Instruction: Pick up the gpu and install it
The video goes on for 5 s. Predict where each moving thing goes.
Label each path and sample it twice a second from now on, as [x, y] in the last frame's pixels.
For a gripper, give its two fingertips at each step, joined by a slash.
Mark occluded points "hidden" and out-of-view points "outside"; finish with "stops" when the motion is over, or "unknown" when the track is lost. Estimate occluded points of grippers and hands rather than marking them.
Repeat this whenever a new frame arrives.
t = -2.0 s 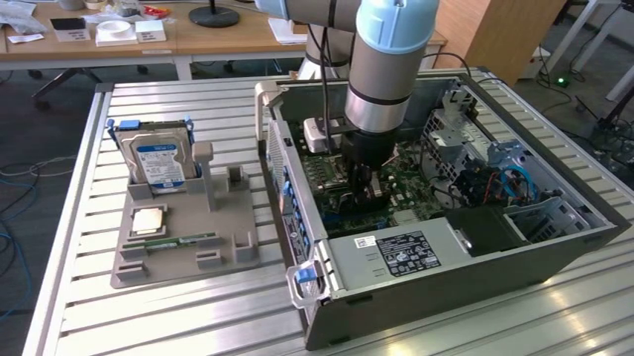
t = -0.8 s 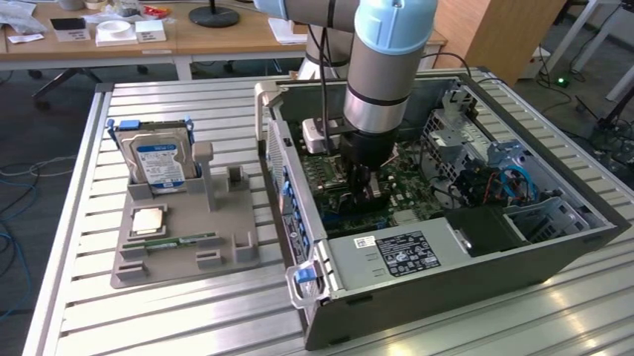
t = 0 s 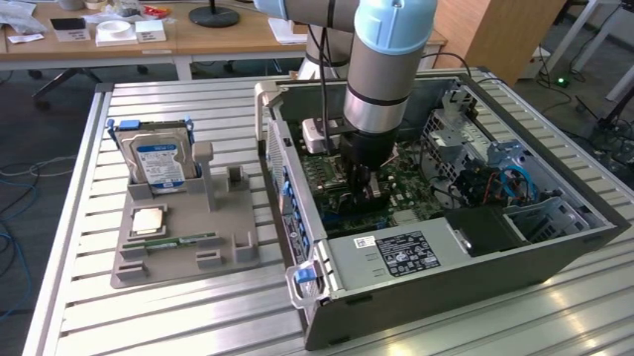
gripper: [350, 201]/[353, 208] [350, 201]/[353, 208] [350, 201]/[353, 208] [350, 201]/[353, 208] [350, 199]/[354, 210] [350, 199]/[354, 210] [351, 194]/[355, 206] [353, 187]/[358, 198] [355, 178]/[360, 189] [358, 171]/[363, 182] [360, 163]/[365, 174]

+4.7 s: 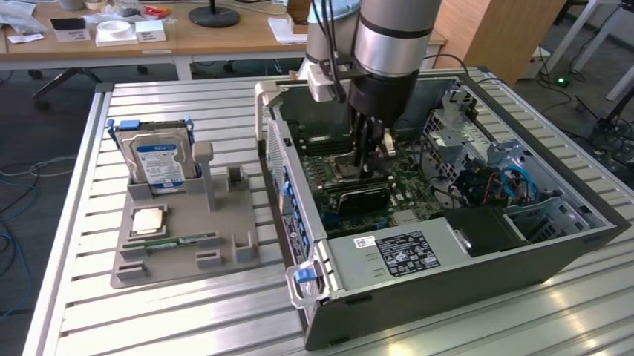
gripper: [358, 168]/[363, 179] [360, 160]/[366, 171] [362, 155]/[367, 167] [362, 155]/[367, 167] [362, 155]/[367, 167] [362, 156]/[367, 167] [364, 161]/[364, 161] [364, 161]/[364, 161] [364, 163]/[364, 163] [362, 167]/[363, 167] [361, 171]/[361, 172]

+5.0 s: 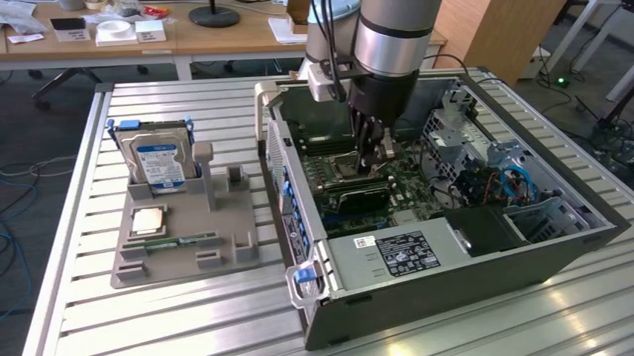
gripper: [361, 171]/[361, 172] [360, 175]/[360, 176] [360, 175]/[360, 175] [359, 175]/[359, 175] [358, 178]/[358, 179] [358, 179]/[358, 180] [358, 180]/[358, 180] [357, 183]/[357, 183] stops

